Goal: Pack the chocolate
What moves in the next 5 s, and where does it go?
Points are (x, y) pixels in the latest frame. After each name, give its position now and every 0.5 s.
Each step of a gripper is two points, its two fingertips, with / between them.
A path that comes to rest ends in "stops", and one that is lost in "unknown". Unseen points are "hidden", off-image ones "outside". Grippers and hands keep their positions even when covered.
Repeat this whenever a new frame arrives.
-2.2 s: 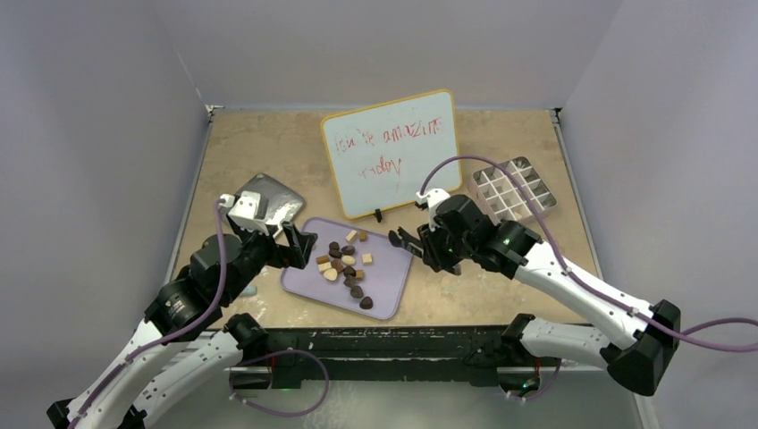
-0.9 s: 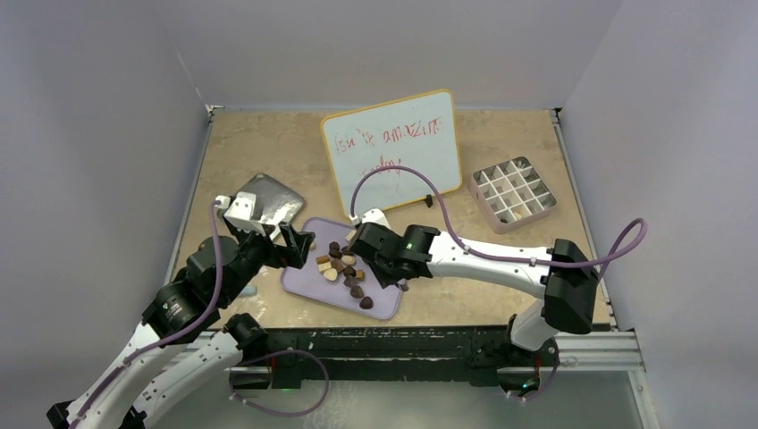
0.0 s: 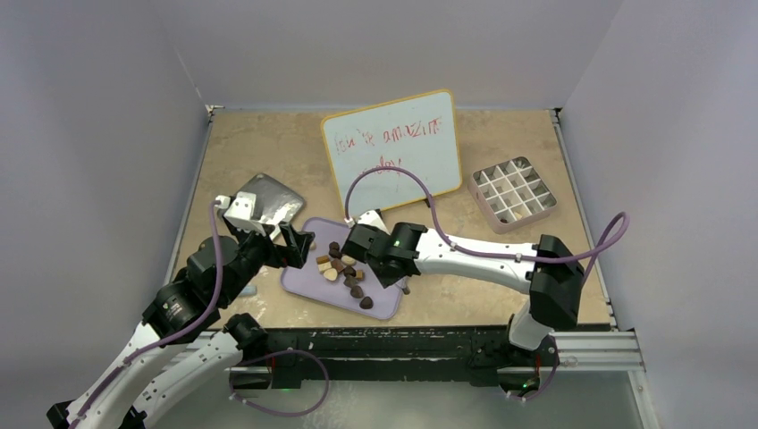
black-tipped tongs: (381, 268) (386, 267) (393, 271) (398, 275) (399, 279) (400, 276) (413, 251) (469, 210) (515, 194) (527, 195) (528, 197)
robot's right gripper: (389, 276)/(396, 271) (392, 272)/(399, 268) (394, 274)/(403, 268) (402, 284)/(412, 276) (401, 288)/(410, 280) (403, 286)/(409, 282) (411, 258)/(417, 255) (470, 215)/(477, 215) (523, 199)/(530, 201) (527, 208)/(534, 209) (526, 214)/(533, 216)

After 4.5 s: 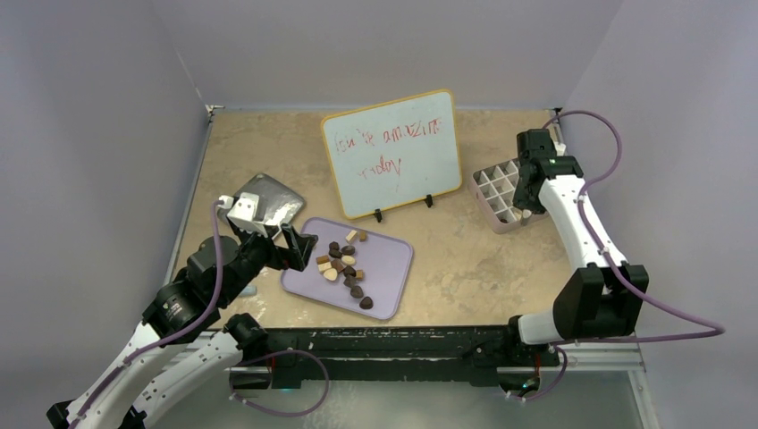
black-tipped tongs: (527, 196) (528, 197) (528, 199) (498, 198) (429, 250) (399, 290) (388, 300) (385, 301) (385, 301) (390, 302) (396, 302)
robot's left gripper: (280, 227)/(316, 236) (280, 227)/(316, 236) (279, 227)/(315, 236) (277, 226)/(313, 234) (274, 225)/(311, 232) (267, 223)/(305, 229) (265, 224)/(303, 229) stops
robot's right gripper: (527, 209)/(534, 210) (526, 214)/(533, 216) (525, 212)/(537, 216) (492, 205)/(504, 206) (425, 254)/(434, 248) (397, 302)/(405, 292) (390, 307)/(398, 296) (383, 311)/(391, 300) (386, 308)/(393, 299) (395, 307)/(401, 299) (401, 305)/(407, 298)

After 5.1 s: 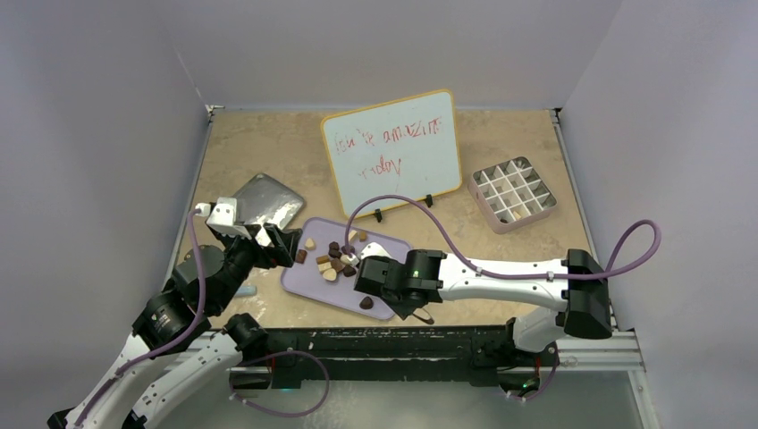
black-tipped tongs: (398, 302) (401, 302) (406, 302) (415, 291) (406, 288) (410, 292) (423, 285) (462, 232) (518, 208) (536, 206) (536, 207)
robot's left gripper: (261, 224)/(299, 229) (261, 224)/(299, 229) (261, 224)/(299, 229) (261, 225)/(299, 230) (261, 225)/(299, 230) (261, 225)/(299, 230) (261, 225)/(299, 230) (269, 227)/(306, 233) (283, 231)/(318, 241) stops
robot's right gripper: (402, 306)/(408, 299) (405, 311)/(414, 300) (412, 310)/(419, 303) (419, 295)/(425, 289) (409, 294)/(415, 289) (414, 302)/(422, 294) (421, 295)/(427, 290) (466, 229)/(474, 228) (528, 208)/(536, 209) (534, 213)/(542, 216) (530, 215)/(543, 219)

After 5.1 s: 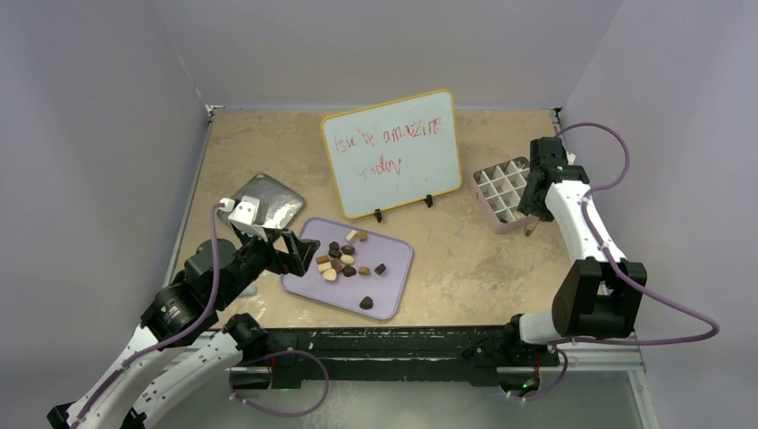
black-tipped tongs: (535, 206) (518, 201) (444, 241) (404, 282) (402, 281) (402, 274) (405, 269) (452, 225) (502, 204) (502, 205) (498, 211)
robot's left gripper: (283, 230)/(318, 241) (273, 227)/(309, 236) (271, 227)/(307, 235) (269, 227)/(304, 236) (267, 227)/(303, 234) (268, 226)/(304, 233) (265, 226)/(302, 233) (268, 227)/(304, 234) stops
robot's right gripper: (530, 214)/(542, 218) (515, 207)/(526, 210) (443, 246)/(452, 243) (404, 292)/(412, 284) (402, 291)/(411, 281) (403, 283)/(412, 274) (406, 276)/(412, 271) (448, 234)/(455, 231) (501, 214)/(509, 214) (500, 217)/(508, 217) (494, 223)/(506, 223)

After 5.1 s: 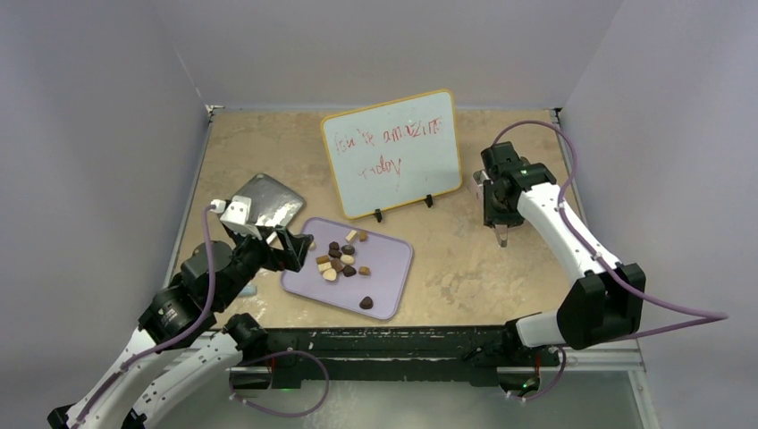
black-tipped tongs: (496, 213) (496, 211) (459, 239) (412, 274) (403, 280) (395, 276) (393, 279) (393, 279) (395, 279) (424, 257) (464, 227)
robot's right gripper: (494, 224)/(507, 224) (492, 217)/(505, 217) (452, 243)/(462, 239) (413, 281)/(420, 273) (406, 288)/(413, 278) (395, 283)/(402, 273) (395, 285)/(402, 275) (395, 287)/(401, 278) (398, 285)/(402, 279) (404, 274)/(409, 269) (458, 227)/(465, 225)

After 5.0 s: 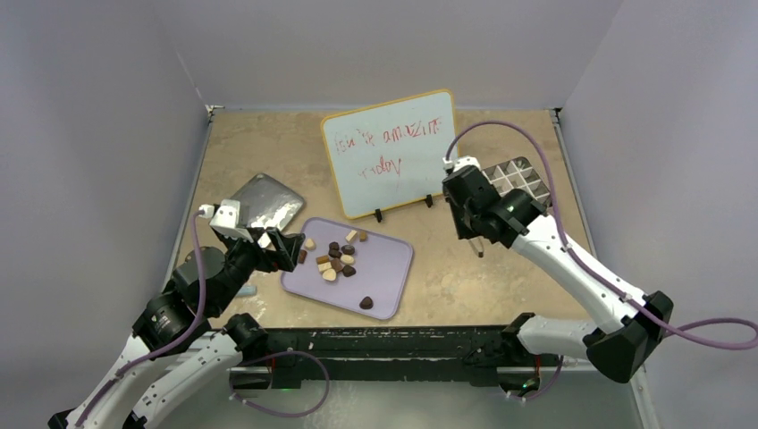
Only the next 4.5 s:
black-tipped tongs: (467, 225) (509, 209) (509, 211) (507, 210) (505, 210) (465, 225) (427, 268) (404, 302) (403, 306) (403, 309)
robot's right gripper: (463, 226)/(471, 223) (507, 215)/(515, 215) (507, 217)/(515, 218) (505, 219)/(517, 220) (502, 216)/(513, 216) (458, 229)/(467, 227) (419, 270)/(425, 263) (408, 309)/(412, 299) (410, 314)/(414, 303) (407, 317)/(411, 306)

